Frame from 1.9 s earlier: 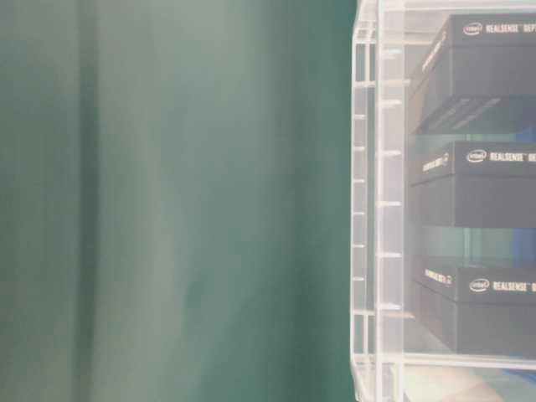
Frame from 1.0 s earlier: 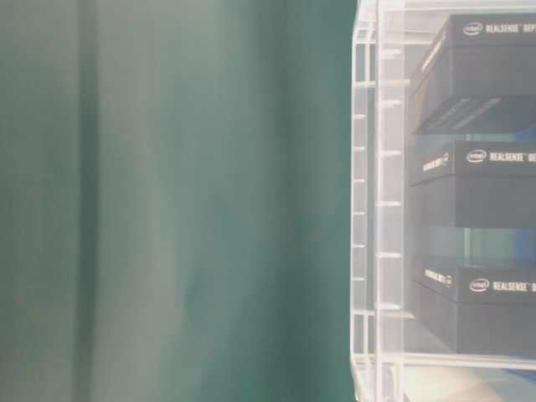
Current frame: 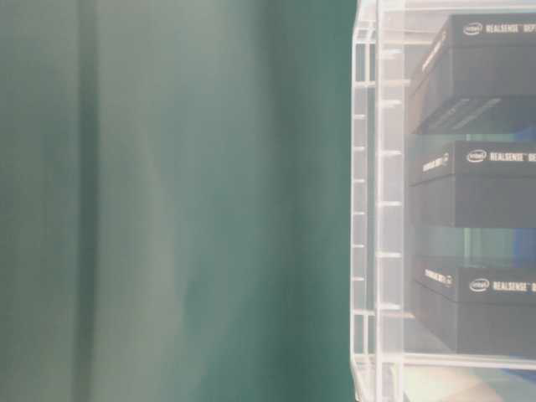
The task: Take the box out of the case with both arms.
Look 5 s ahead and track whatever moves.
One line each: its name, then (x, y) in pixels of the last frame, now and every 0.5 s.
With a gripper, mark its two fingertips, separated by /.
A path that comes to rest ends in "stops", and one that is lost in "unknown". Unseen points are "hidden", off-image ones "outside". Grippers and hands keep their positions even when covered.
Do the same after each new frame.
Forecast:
left gripper: outside outside outside outside outside outside outside outside (247, 400)/(260, 400) (265, 354)/(277, 400) (277, 312)/(289, 386)
right gripper: outside outside outside outside outside outside outside outside (308, 3)/(313, 0) (312, 65)/(318, 14) (315, 105)/(322, 29)

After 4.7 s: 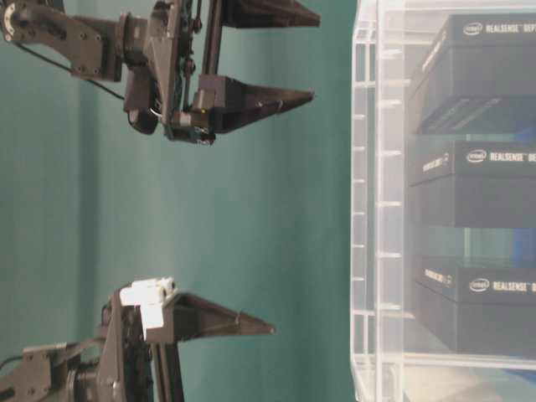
left gripper: (274, 330)/(286, 400) (279, 301)/(290, 375) (284, 271)/(295, 348) (286, 253)/(298, 332) (288, 253)/(300, 332) (291, 253)/(302, 332) (294, 255)/(305, 334) (301, 260)/(312, 338) (344, 266)/(352, 344) (394, 264)/(399, 343) (425, 253)/(430, 333)
right gripper: (313, 95)/(320, 20) (316, 111)/(323, 35) (319, 126)/(326, 50) (321, 135)/(327, 59) (322, 135)/(328, 59) (324, 135)/(330, 59) (324, 135)/(330, 59) (324, 135)/(330, 59) (359, 134)/(362, 58) (400, 134)/(404, 58) (441, 132)/(443, 55)

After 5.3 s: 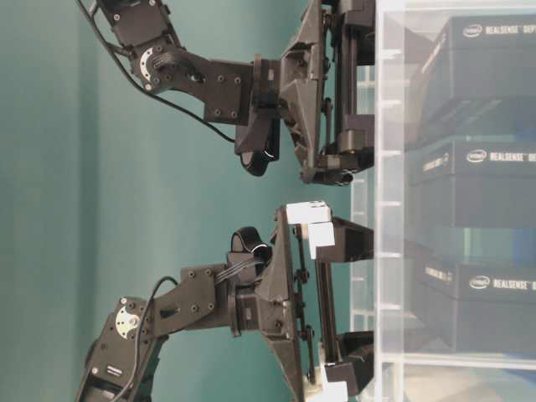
black RealSense box: (486, 76) (486, 77) (486, 72) (483, 80) (450, 85) (371, 85) (293, 86) (277, 95) (270, 90) stops
black RealSense box: (487, 303) (487, 301) (487, 310) (481, 311) (448, 309) (375, 301) (301, 294) (234, 293) (234, 303) stops
left gripper: (436, 255)/(443, 332) (436, 250)/(445, 328) (437, 262)/(442, 333) (430, 267)/(433, 338) (395, 267)/(397, 338) (320, 260)/(323, 331) (246, 252)/(250, 325) (183, 252)/(186, 328) (183, 262)/(186, 337) stops
right gripper: (451, 133)/(454, 58) (451, 134)/(454, 59) (453, 118)/(453, 57) (447, 128)/(450, 66) (414, 134)/(419, 72) (343, 134)/(349, 72) (273, 135)/(279, 72) (232, 139)/(237, 73) (223, 135)/(228, 70) stops

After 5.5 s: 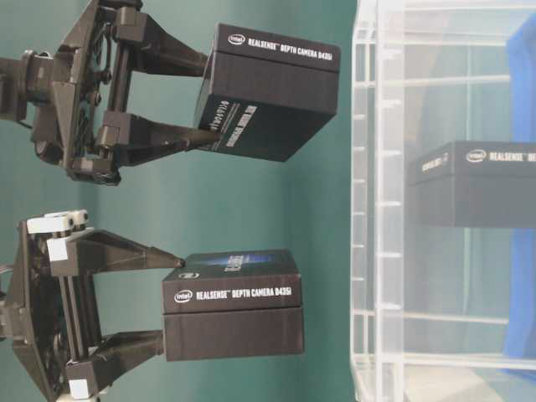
black RealSense box: (268, 92) (268, 89) (250, 77) (223, 40) (195, 6) (163, 0) (162, 0) (162, 0) (189, 0) (359, 0) (490, 0)
black RealSense box: (234, 304) (234, 304) (214, 307) (180, 344) (148, 381) (142, 397) (142, 398) (143, 398) (178, 400) (372, 400) (534, 400)
left gripper: (183, 263)/(186, 337) (183, 263)/(186, 337) (158, 258)/(159, 343) (111, 291)/(114, 375) (64, 326)/(69, 400) (45, 349)/(50, 400) (46, 350)/(50, 400) (47, 350)/(51, 400) (81, 356)/(83, 400) (250, 347)/(252, 400) (478, 394)/(474, 400)
right gripper: (220, 137)/(225, 72) (219, 133)/(224, 69) (200, 127)/(206, 56) (165, 78)/(172, 26) (129, 26)/(136, 0) (88, 0)/(99, 0) (88, 0)/(99, 0) (89, 0)/(99, 0) (116, 0)/(124, 0) (293, 0)/(297, 0) (474, 0)/(474, 0)

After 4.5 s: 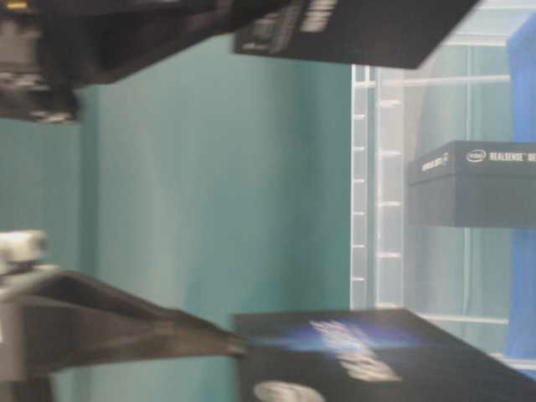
black RealSense box: (356, 0) (490, 0) (518, 0) (534, 0) (534, 0) hidden hidden hidden hidden hidden hidden
black RealSense box: (368, 400) (534, 400) hidden hidden hidden hidden hidden hidden hidden hidden hidden
left gripper: (245, 346)/(247, 400) (477, 394)/(473, 400) (514, 396)/(513, 400) (534, 399)/(534, 400) (534, 400)/(534, 400) (534, 395)/(534, 400) (534, 378)/(534, 400) (463, 398)/(460, 400) (302, 400)/(294, 400) (255, 400)/(247, 400) (224, 400)/(216, 400)
right gripper: (289, 0)/(293, 0) (473, 0)/(473, 0) (513, 0)/(513, 0) (534, 0)/(534, 0) (534, 4)/(534, 0) (534, 7)/(534, 0) (534, 1)/(534, 0) (450, 2)/(450, 0) (316, 9)/(316, 0) (270, 7)/(269, 0) (254, 1)/(252, 0)

